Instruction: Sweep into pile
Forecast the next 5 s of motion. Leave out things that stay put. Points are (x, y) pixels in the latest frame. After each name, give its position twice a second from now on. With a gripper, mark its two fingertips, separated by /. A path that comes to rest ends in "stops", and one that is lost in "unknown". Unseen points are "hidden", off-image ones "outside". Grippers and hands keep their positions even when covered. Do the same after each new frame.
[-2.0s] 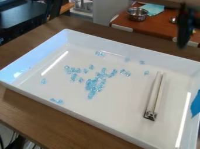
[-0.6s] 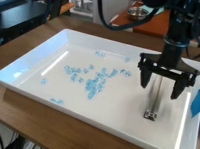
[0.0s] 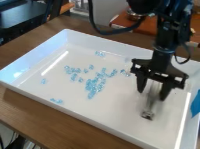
silver aluminum bar: (153, 95) (131, 89) (119, 82) (93, 74) (71, 72) (58, 70) (81, 72) (98, 85) (86, 92) (65, 82) (50, 75)
blue translucent beads: (93, 78) (92, 78) (91, 78) (78, 76) (59, 73) (44, 71) (44, 72) (44, 72) (44, 72) (44, 72) (40, 72)
black robot gripper: (140, 92)/(162, 100) (124, 90)/(137, 96) (112, 83)/(124, 88) (87, 74)/(99, 79) (65, 72)/(77, 77) (51, 70)/(63, 74) (74, 72)/(87, 77) (91, 84)/(104, 90) (79, 93)/(91, 99) (59, 82)/(70, 89) (44, 75)/(53, 81)

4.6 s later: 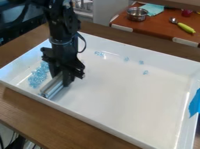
silver aluminum bar: (61, 80) (55, 74) (81, 69) (107, 64) (136, 71) (147, 74) (143, 74) (124, 71) (98, 63) (91, 62) (84, 60)
blue translucent beads: (43, 72) (40, 72) stops
black robot gripper: (55, 80)/(66, 87) (49, 74)/(59, 80) (74, 69)/(85, 75) (99, 64)/(110, 70) (128, 72)/(140, 78) (140, 76)/(151, 82) (137, 76)/(147, 81) (118, 72)/(128, 77) (92, 63)/(102, 68) (85, 63)/(96, 65) (79, 62)/(90, 62)

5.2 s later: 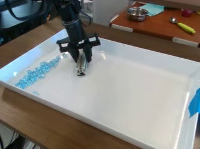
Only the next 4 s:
silver aluminum bar: (82, 60) (83, 58) (79, 56) (66, 65) (64, 68) (66, 69) (67, 71) (95, 76) (139, 84)
black robot gripper: (77, 63)/(89, 62) (78, 62)/(90, 60) (74, 62)/(86, 59) (61, 70)/(73, 66) (59, 73)/(71, 70) (60, 74)/(73, 72) (61, 75)/(75, 74) (88, 81)/(103, 80) (131, 90)/(147, 90)

